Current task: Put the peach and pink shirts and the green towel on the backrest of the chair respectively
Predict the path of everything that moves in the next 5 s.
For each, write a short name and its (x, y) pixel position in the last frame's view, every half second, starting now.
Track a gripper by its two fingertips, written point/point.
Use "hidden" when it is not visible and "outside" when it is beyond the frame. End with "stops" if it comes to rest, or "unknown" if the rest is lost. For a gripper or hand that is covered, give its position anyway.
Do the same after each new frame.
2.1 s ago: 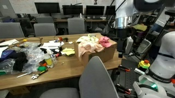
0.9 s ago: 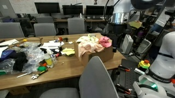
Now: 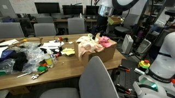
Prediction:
gripper: (100, 37)/(93, 39) (97, 36)/(90, 38) (95, 38)/(87, 41) (96, 42)/(88, 44) (96, 46)/(89, 47) (96, 47)/(88, 49) (94, 48)/(89, 49) (91, 47)/(90, 47) (92, 42)/(91, 43) (92, 40)/(92, 40) (91, 38)/(90, 39)

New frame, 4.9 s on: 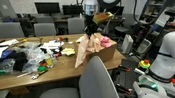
peach shirt: (87, 48) (86, 51) (88, 58) (92, 62) (96, 67) (100, 71) (101, 71) (102, 73) (104, 77) (105, 79) (105, 81)
gripper: (91, 39)/(91, 39) (91, 39)/(91, 39) (94, 45)/(94, 46) (101, 53)/(100, 54) (108, 59)/(108, 61) (112, 62)/(113, 64) (114, 63)/(114, 64) (116, 63)/(117, 65) (124, 72)/(125, 74) (129, 75)/(130, 77) (127, 73)/(130, 77)

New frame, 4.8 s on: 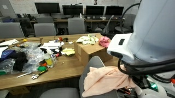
peach shirt: (106, 80) (104, 82) (102, 83) stops
gripper: (129, 75)/(130, 76) (125, 68)/(131, 79) (122, 60)/(130, 77) (115, 45)/(115, 55) (112, 36)/(108, 41) (109, 34)/(102, 37) (106, 35)/(98, 36) (106, 35)/(98, 36) (107, 37)/(99, 36) (107, 39)/(99, 39) (108, 42)/(101, 42)

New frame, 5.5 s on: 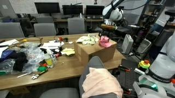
pink shirt with orange print: (105, 42) (105, 42) (105, 42) (105, 42) (105, 42) (105, 42) (105, 42) (104, 41) (102, 40) (100, 44) (98, 48)
gripper: (108, 42)/(101, 40) (108, 40)/(101, 39) (108, 39)/(101, 38) (107, 39)/(100, 37) (106, 40)/(102, 39) (104, 40)/(104, 40) (103, 39)/(103, 39) (102, 33)/(102, 33) (102, 29)/(102, 29) (103, 31)/(103, 31) (101, 32)/(101, 32)

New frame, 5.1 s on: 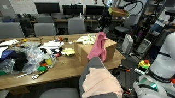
pink shirt with orange print: (98, 48) (96, 48) (94, 47) (92, 48) (89, 50) (86, 52) (78, 53) (79, 54) (81, 55) (84, 57) (90, 58)
gripper: (101, 32)/(101, 32) (100, 30)/(100, 30) (98, 29)/(98, 29) (94, 28)/(94, 29) (90, 29)/(90, 29) (85, 31)/(85, 31) (78, 29)/(78, 29) (76, 29)/(75, 29) (80, 29)/(79, 30) (91, 33)/(91, 33) (103, 40)/(103, 40)

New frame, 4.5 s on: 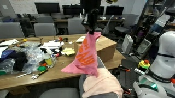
pink shirt with orange print: (85, 57) (90, 58) (96, 60) (99, 61) (100, 62) (101, 63) (102, 64) (100, 66) (98, 68) stops
gripper: (92, 34)/(92, 34) (104, 40)/(104, 41) (111, 44)/(111, 44) (116, 48)/(116, 49) (120, 53)/(120, 53) (122, 57)/(122, 57) (124, 60)/(124, 60) (125, 61)/(126, 64) (125, 57)/(126, 67) (123, 49)/(120, 59) (116, 38)/(111, 45)

